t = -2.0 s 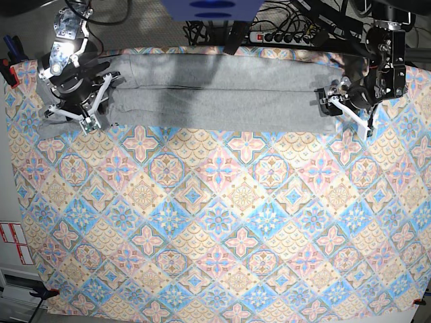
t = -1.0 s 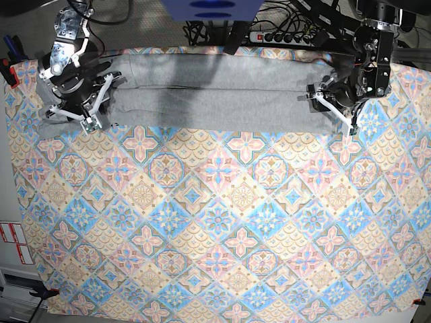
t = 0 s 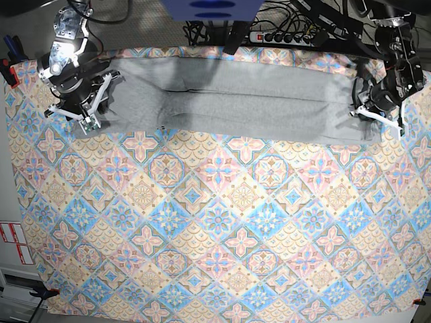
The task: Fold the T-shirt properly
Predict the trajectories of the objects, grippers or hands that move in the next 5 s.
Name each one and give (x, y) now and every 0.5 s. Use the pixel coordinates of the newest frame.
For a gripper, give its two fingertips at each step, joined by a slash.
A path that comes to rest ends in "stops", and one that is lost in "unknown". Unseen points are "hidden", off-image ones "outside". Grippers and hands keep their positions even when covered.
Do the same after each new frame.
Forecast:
grey T-shirt: (225, 101) (221, 101) (206, 100) (204, 100) (204, 100) (204, 100) (204, 100) (204, 100) (204, 100) (200, 102) (191, 108)
robot's left gripper: (359, 114)/(356, 115) (333, 118)/(330, 118) (280, 113)/(277, 113) (256, 105)/(253, 105) (261, 101)/(240, 101) (285, 106)/(260, 105) (313, 120)/(305, 121) (317, 121)/(309, 122) (317, 115)/(309, 116) stops
robot's right gripper: (98, 106)/(87, 110) (98, 106)/(87, 111) (76, 110)/(65, 114) (63, 108)/(52, 111) (63, 109)/(53, 111) (63, 108)/(52, 111) (74, 102)/(57, 106) (100, 89)/(83, 93) (114, 88)/(97, 93) (124, 90)/(107, 96) (126, 102)/(124, 102)

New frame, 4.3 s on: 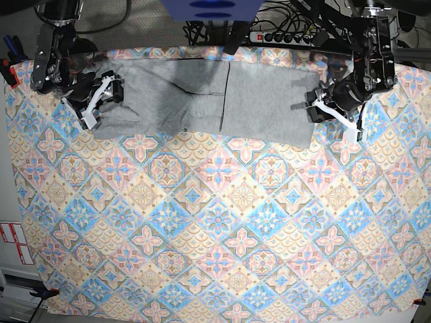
grey T-shirt: (204, 100) (195, 106) (185, 112) (182, 116) (204, 114) (222, 111) (226, 110) stops
robot's left gripper: (317, 115)/(309, 116) (317, 115)/(309, 116) (323, 118)/(315, 120) (323, 121)/(315, 122) (324, 120)/(316, 121) (324, 116)/(316, 117) (335, 111)/(327, 112) stops
robot's right gripper: (122, 90)/(106, 96) (130, 90)/(125, 92) (98, 109)/(97, 108) (91, 129)/(89, 129) (160, 127)/(158, 128) (216, 122)/(215, 124) (238, 100)/(237, 102) (238, 103)/(235, 111) (200, 134)/(194, 142) (247, 100)/(245, 106) (211, 137)/(208, 142)

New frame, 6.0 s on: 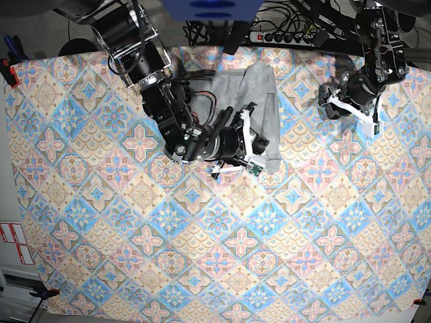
grey T-shirt: (228, 113) (228, 113) (228, 113) (227, 113) (225, 112) (224, 112) (227, 116) (230, 119) (230, 119) (230, 119) (202, 129)
robot's left gripper: (333, 112)/(325, 114) (297, 114)/(289, 113) (276, 79)/(268, 77) (273, 72)/(265, 68) (263, 71)/(255, 67) (271, 88)/(263, 85) (273, 140)/(265, 137) (291, 116)/(283, 112) (316, 114)/(307, 112) (334, 119)/(325, 120) (340, 121)/(332, 124)
robot's right gripper: (259, 135)/(256, 139) (215, 150)/(211, 154) (209, 154)/(205, 158) (209, 155)/(205, 159) (208, 150)/(205, 154) (169, 132)/(165, 136) (155, 114)/(152, 119) (145, 134)/(141, 139) (172, 131)/(168, 135) (245, 94)/(244, 97) (263, 112)/(262, 114)

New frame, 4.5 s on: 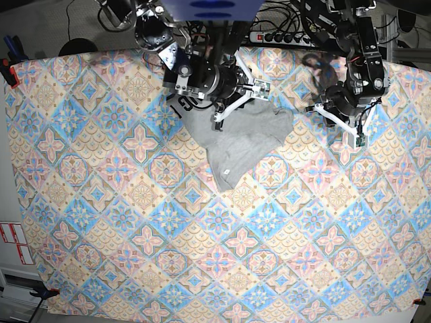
grey T-shirt: (230, 119) (202, 129) (174, 138) (146, 147) (124, 151) (115, 152) stops
robot's left gripper: (334, 119)/(325, 120) (340, 121)/(332, 124) (341, 123)/(332, 125) (341, 127)/(333, 129) (341, 126)/(333, 129) (341, 126)/(333, 128) (337, 127)/(329, 130) (336, 127)/(328, 129) (326, 94)/(323, 95) (319, 42)/(317, 42) (311, 3)/(310, 3)
robot's right gripper: (245, 94)/(244, 97) (263, 112)/(262, 114) (240, 120)/(239, 122) (168, 152)/(167, 153) (145, 164)/(143, 165) (124, 145)/(122, 146) (138, 138)/(136, 139) (155, 133)/(153, 134) (109, 110)/(107, 111) (68, 45)/(68, 45) outside

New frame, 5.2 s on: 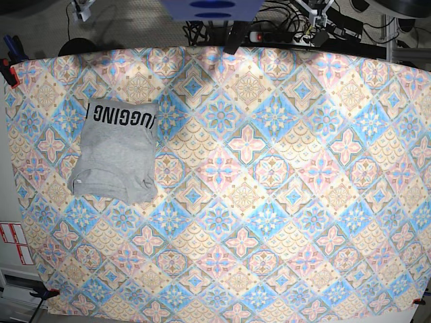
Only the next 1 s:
robot's left gripper: outside outside (288, 3)/(288, 3)
robot's right gripper: outside outside (160, 15)/(160, 15)

